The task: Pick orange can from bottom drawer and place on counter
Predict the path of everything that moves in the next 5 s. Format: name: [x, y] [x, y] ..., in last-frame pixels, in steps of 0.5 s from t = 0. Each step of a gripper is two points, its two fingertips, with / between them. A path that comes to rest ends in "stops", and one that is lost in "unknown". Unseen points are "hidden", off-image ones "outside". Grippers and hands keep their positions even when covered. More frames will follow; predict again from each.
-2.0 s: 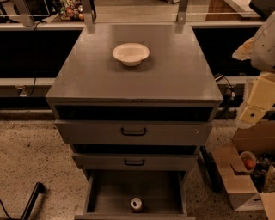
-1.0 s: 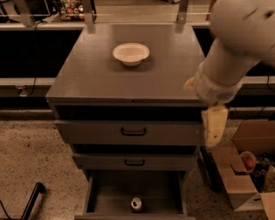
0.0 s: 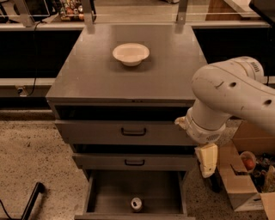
robot gripper: [175, 122]/[207, 176] [165, 134]/[204, 180] [155, 146]/[201, 184] [146, 160]/[195, 188] [137, 180]/[183, 195] [135, 183]/[180, 196] [130, 185]/[174, 195] [124, 187]/[165, 194] [123, 189]/[161, 195] [121, 199]/[158, 206] [120, 202]/[156, 209]

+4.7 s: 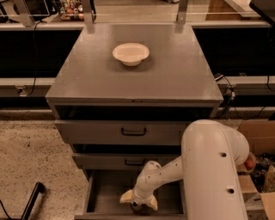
orange can: [137, 205] [137, 205] [137, 205] [137, 205] [137, 205] [137, 205] [137, 207] [137, 205] [136, 200] [136, 195] [141, 197]
robot gripper: [120, 202]/[156, 210] [119, 202]/[155, 209] [120, 202]/[156, 209] [121, 202]/[156, 209] [122, 203]/[153, 210] [125, 205]/[150, 210] [129, 207]/[146, 210] [128, 205]/[145, 208] [127, 200]/[145, 201] [128, 195]/[145, 194] [133, 198]/[151, 196]

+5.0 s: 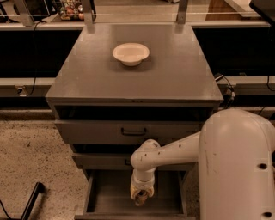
orange can: [141, 197] [141, 198] [146, 198] [151, 195] [153, 185] [157, 177] [161, 170] [171, 153] [176, 148] [190, 130] [202, 117]
robot gripper: [133, 198]/[151, 196] [132, 199]/[150, 197] [137, 199]/[156, 197] [142, 196]/[162, 193] [144, 186]/[165, 183] [147, 179]/[169, 176] [150, 173]/[174, 168] [160, 156]/[185, 151] [166, 150]/[189, 147] [185, 133]/[201, 133] [202, 119]/[213, 120]

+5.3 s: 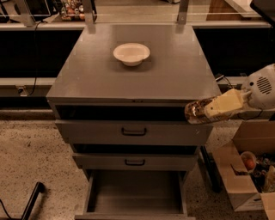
orange can: [206, 110] [203, 95] [203, 80] [195, 72] [186, 67] [176, 65] [162, 66] [151, 71] [144, 75] [139, 76] [137, 77]
robot gripper: [206, 114]/[217, 113] [203, 98]/[214, 99] [201, 81]/[214, 84] [191, 72]/[205, 75] [182, 67]/[196, 70] [172, 66]/[186, 67] [159, 68]/[170, 67] [147, 75]/[158, 70] [140, 80]/[149, 73] [135, 84]/[143, 73] [134, 85]/[142, 73]

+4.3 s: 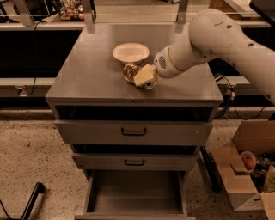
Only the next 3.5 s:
robot gripper: [136, 83]/[144, 73] [134, 85]/[142, 73] [133, 86]/[141, 73] [131, 87]/[139, 73] [119, 87]/[137, 66] [119, 86]/[138, 64] [124, 78]/[143, 58] [128, 70]/[148, 52]

